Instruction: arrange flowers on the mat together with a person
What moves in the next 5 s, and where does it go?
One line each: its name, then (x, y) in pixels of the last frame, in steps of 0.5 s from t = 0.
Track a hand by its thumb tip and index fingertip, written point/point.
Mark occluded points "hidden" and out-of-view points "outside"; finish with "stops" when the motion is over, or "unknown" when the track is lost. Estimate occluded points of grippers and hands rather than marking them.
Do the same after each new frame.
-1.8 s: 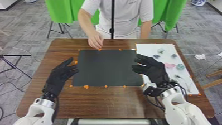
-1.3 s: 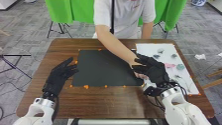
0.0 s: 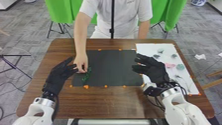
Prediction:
branched sprig with yellow-green buds: (182, 83) (182, 83) (182, 83) hidden (182, 83) (182, 83) (182, 83) (183, 83) (185, 82) (153, 76) (121, 70)
left robot hand: (78, 70)/(72, 58) (79, 71)/(73, 58) (79, 71)/(73, 59) (77, 70)/(72, 58) (77, 70)/(71, 58) (77, 70)/(71, 58) (77, 70)/(71, 58) (77, 71)/(71, 59) (76, 70)/(70, 58) (75, 69)/(68, 57) (73, 68)/(67, 56)
right robot hand: (133, 70)/(137, 55) (133, 70)/(137, 56) (135, 70)/(139, 55) (151, 67)/(153, 52) (179, 71)/(177, 58) (181, 77)/(184, 68) (184, 84)/(191, 78) (185, 84)/(191, 76) (186, 82)/(190, 75) (154, 74)/(157, 68) (123, 67)/(125, 61)
person's hand: (86, 70)/(84, 72) (85, 63)/(82, 66) (83, 51)/(78, 55) outside outside outside outside outside outside outside outside

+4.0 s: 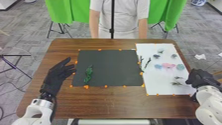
branched sprig with yellow-green buds: (185, 82) (153, 76) (121, 70) (108, 70) (106, 74) (105, 75) (103, 75) (104, 76) stops
left robot hand: (76, 70)/(70, 58) (75, 69)/(68, 57) (73, 68)/(67, 56) (74, 67)/(67, 55) (76, 67)/(70, 55) (76, 67)/(71, 55) (76, 67)/(71, 54) (74, 68)/(69, 56) (73, 69)/(67, 57) stops
right robot hand: (186, 82)/(190, 75) (154, 74)/(157, 68) (123, 67)/(125, 61) (109, 67)/(110, 61) (106, 72)/(107, 66) (102, 73)/(104, 67) (98, 75)/(101, 68) (103, 62)/(103, 57) (114, 52)/(111, 48) (140, 55)/(139, 44) (142, 67)/(147, 52)

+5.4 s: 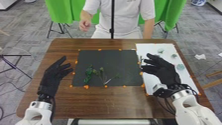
dark forked sprig: (145, 64) (145, 64) (137, 67) (132, 70) (127, 73) (124, 75) (124, 75) (124, 75) (124, 75) (124, 75) hidden
light blue flower: hidden hidden hidden hidden hidden hidden hidden (158, 66) (157, 66) (157, 66) (110, 60)
right robot hand: (142, 70)/(147, 55) (139, 71)/(144, 57) (141, 71)/(145, 57) (143, 71)/(147, 56) (145, 71)/(148, 56) (148, 70)/(151, 56) (154, 67)/(155, 58) (158, 65)/(159, 59) (157, 66)/(158, 61) (156, 66)/(157, 62) (111, 62)/(110, 57)
person's hand: (89, 24)/(86, 29) (139, 55)/(137, 59) (134, 62)/(132, 64) (123, 53)/(120, 55) (110, 41)/(107, 43) (99, 31)/(96, 33) outside outside outside outside outside

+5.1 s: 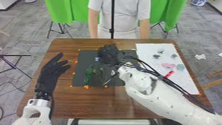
light blue flower: (98, 59) (76, 69) (79, 76) (82, 81) stops
pink flower: (169, 65) (169, 65) (169, 65) (169, 65) (169, 65) hidden (169, 65) (169, 65) (169, 65) (156, 63) (103, 55)
left robot hand: (70, 66)/(62, 53) (73, 55)/(65, 41) (74, 55)/(66, 41) (73, 56)/(65, 42) (67, 62)/(58, 49) (65, 64)/(56, 51) (66, 66)/(57, 54) (66, 67)/(57, 55) (66, 69)/(57, 57) stops
right robot hand: (100, 60)/(98, 55) (77, 70)/(74, 63) (78, 72)/(75, 65) (81, 70)/(79, 62) (92, 48)/(92, 42) (132, 41)/(134, 29) (145, 61)/(149, 45) (145, 74)/(148, 58) (148, 74)/(152, 58) stops
person's hand: outside outside outside outside outside outside outside (101, 36)/(99, 40) (154, 58)/(156, 64) (153, 59)/(152, 62) (103, 53)/(101, 56)

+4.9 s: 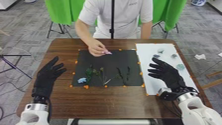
pink flower: (107, 53) (89, 60) (88, 62) stops
right robot hand: (148, 74)/(152, 59) (148, 73)/(152, 58) (149, 72)/(153, 57) (157, 68)/(159, 53) (181, 61)/(179, 47) (188, 65)/(183, 54) (177, 67)/(177, 60) (175, 68)/(177, 63) (176, 68)/(177, 63) (146, 60)/(143, 56) (104, 61)/(101, 55)
person's hand: (108, 51)/(105, 54) (88, 55)/(86, 58) (86, 45)/(83, 49) outside outside outside outside outside outside outside outside

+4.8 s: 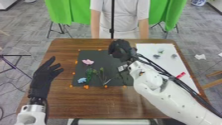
dark grey-blue flower: (156, 56) (156, 56) (156, 56) (156, 56) (156, 56) hidden hidden hidden (156, 56) (153, 56) (140, 57)
left robot hand: (63, 70)/(54, 57) (65, 67)/(56, 54) (66, 66)/(57, 54) (66, 67)/(58, 54) (67, 67)/(58, 54) (66, 68)/(57, 56) (65, 69)/(56, 57) (64, 71)/(55, 58) stops
right robot hand: (112, 56)/(109, 52) (92, 67)/(89, 61) (89, 69)/(86, 62) (90, 69)/(87, 62) (92, 69)/(88, 61) (114, 66)/(113, 55) (135, 63)/(138, 49) (153, 62)/(157, 46) (152, 67)/(156, 52) (151, 68)/(156, 52) (151, 68)/(155, 53)
person's hand: outside outside outside outside outside outside outside outside (95, 34)/(93, 38) (148, 52)/(147, 57) (141, 56)/(139, 59)

